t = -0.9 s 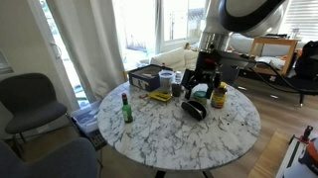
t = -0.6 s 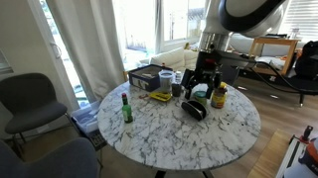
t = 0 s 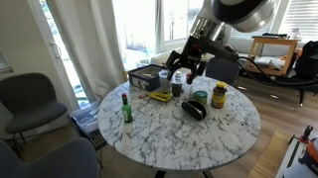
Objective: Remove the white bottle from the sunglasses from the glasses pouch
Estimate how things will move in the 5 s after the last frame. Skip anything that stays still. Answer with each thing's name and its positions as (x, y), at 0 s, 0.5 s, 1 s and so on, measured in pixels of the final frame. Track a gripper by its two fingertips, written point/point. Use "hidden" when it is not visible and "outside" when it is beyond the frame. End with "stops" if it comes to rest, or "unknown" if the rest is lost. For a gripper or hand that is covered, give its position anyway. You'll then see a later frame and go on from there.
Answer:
gripper: (188, 84)/(170, 81) (180, 65)/(164, 62) (196, 72)/(179, 68) (197, 73)/(181, 69) (210, 88)/(195, 85) (210, 88)/(195, 86) (205, 97)/(191, 97) (203, 94)/(189, 95) (205, 96)/(194, 99) (204, 100)/(195, 103) (200, 104)/(193, 106)

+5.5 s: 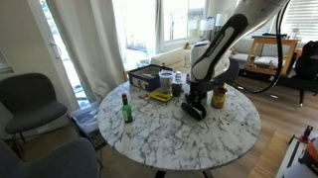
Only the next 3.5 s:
small white bottle: (197, 111) (196, 111) (196, 110) (189, 103) (182, 108) (179, 119) (177, 120) (176, 121)
gripper: (198, 105)/(191, 107) (201, 109)/(194, 112) (198, 110)/(194, 112) (190, 101)/(186, 103) (182, 108)/(179, 111) (180, 119)/(177, 122) (177, 118)/(174, 121) (177, 100)/(167, 105)

